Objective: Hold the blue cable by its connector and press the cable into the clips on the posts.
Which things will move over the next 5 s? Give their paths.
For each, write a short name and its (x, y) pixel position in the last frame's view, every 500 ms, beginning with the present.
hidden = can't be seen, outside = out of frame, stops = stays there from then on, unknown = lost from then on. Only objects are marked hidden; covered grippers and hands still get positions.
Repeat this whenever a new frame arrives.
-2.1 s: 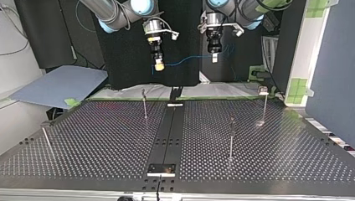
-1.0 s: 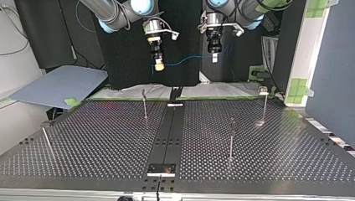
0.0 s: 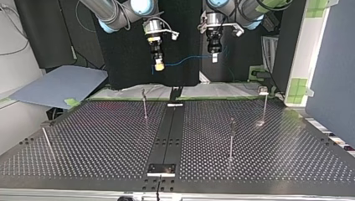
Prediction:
blue cable: (206, 56) (206, 56) (206, 56) (206, 56) (206, 56) (207, 55) (207, 55) (207, 55) (207, 57) (211, 59) (215, 61)
robot's left gripper: (215, 61) (215, 61) (215, 61) (215, 61) (215, 61) (219, 61) (220, 58) (220, 58) (221, 59) (228, 66) (231, 66)
robot's right gripper: (160, 66) (160, 66) (160, 66) (160, 66) (160, 66) (160, 66) (160, 66) (158, 63) (158, 60) (164, 59) (172, 69)

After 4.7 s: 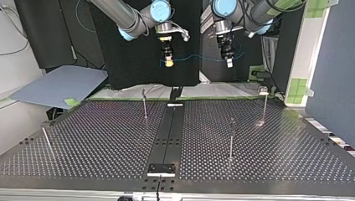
blue cable: (213, 60) (216, 62) (217, 61) (217, 67) (217, 74) (217, 83) (219, 92) (220, 99) (224, 105) (228, 111) (230, 116)
robot's left gripper: (230, 66) (232, 67) (228, 68) (227, 74) (228, 81) (227, 89) (230, 100) (232, 106) (236, 112) (243, 120) (247, 125)
robot's right gripper: (169, 61) (173, 73) (177, 79) (177, 82) (179, 89) (176, 99) (179, 106) (177, 115) (182, 119) (186, 124) (185, 128)

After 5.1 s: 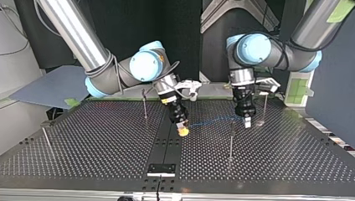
blue cable: (231, 117) (233, 119) (231, 119) (229, 120) (229, 124) (228, 126) (227, 127) (225, 128) stops
robot's left gripper: (248, 126) (252, 130) (254, 139) (252, 139) (252, 147) (254, 145) (248, 144) (250, 138) (244, 122) (240, 111) (236, 111)
robot's right gripper: (185, 128) (186, 126) (180, 131) (176, 132) (173, 136) (170, 139) (164, 141) (163, 142) (164, 142) stops

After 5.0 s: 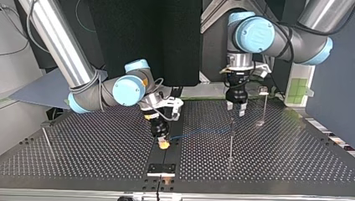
robot's left gripper: (236, 111) (232, 110) (233, 110) (235, 107) (238, 104) (238, 104) (237, 105) (239, 107) (239, 107) (230, 106) (217, 117)

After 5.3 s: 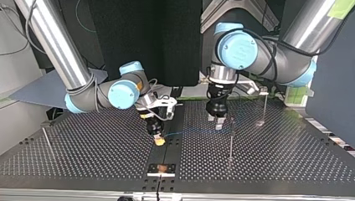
blue cable: (222, 130) (222, 130) (221, 130) (220, 130) (220, 130) (219, 132) (219, 132) (218, 132) (217, 131) (214, 126) (211, 120)
robot's left gripper: (215, 124) (213, 130) (214, 135) (216, 143) (218, 144) (212, 146) (209, 144) (211, 143) (205, 143) (195, 128) (187, 115)
robot's right gripper: (161, 137) (161, 136) (161, 136) (159, 137) (159, 137) (159, 137) (159, 136) (159, 136) (157, 135) (147, 128) (140, 123)

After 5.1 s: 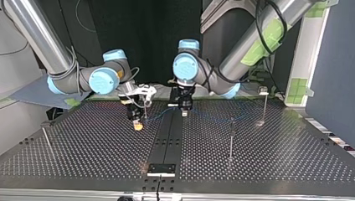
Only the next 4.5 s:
blue cable: (211, 119) (209, 115) (208, 113) (207, 111) (206, 110) (204, 106) (202, 103) (201, 103) stops
robot's left gripper: (185, 115) (179, 110) (175, 103) (175, 102) (172, 99) (171, 91) (167, 86) (166, 82) (166, 82) (162, 85)
robot's right gripper: (140, 123) (137, 115) (141, 107) (136, 100) (131, 87) (124, 75) (119, 73) (126, 73) (123, 77) (109, 87)

